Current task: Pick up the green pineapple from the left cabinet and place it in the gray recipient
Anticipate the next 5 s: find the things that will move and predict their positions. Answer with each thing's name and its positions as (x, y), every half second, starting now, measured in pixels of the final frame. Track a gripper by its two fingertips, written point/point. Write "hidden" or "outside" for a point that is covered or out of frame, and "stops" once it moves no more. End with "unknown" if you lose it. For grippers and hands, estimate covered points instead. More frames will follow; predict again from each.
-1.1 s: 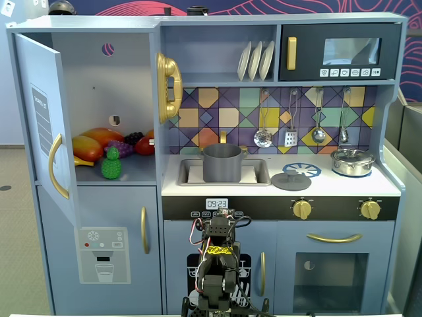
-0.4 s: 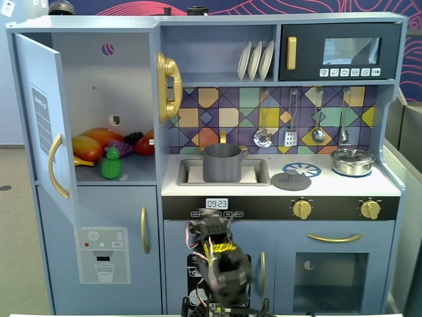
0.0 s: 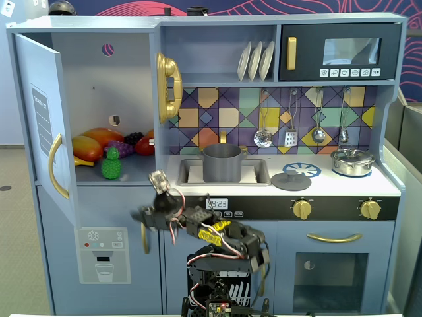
green toy pineapple: (111, 164) (111, 164) (111, 164) (111, 164) (111, 163) (108, 163) (189, 135) hidden hidden hidden (222, 167)
black robot gripper: (130, 215)/(134, 212) (115, 181)/(120, 177) (102, 176)/(127, 168) (100, 174)/(124, 166) (97, 172)/(122, 164) (96, 174)/(119, 166) (181, 148)/(199, 143) (210, 135)/(229, 134) (210, 135)/(237, 134) (211, 171)/(226, 171) (216, 222)/(221, 222)

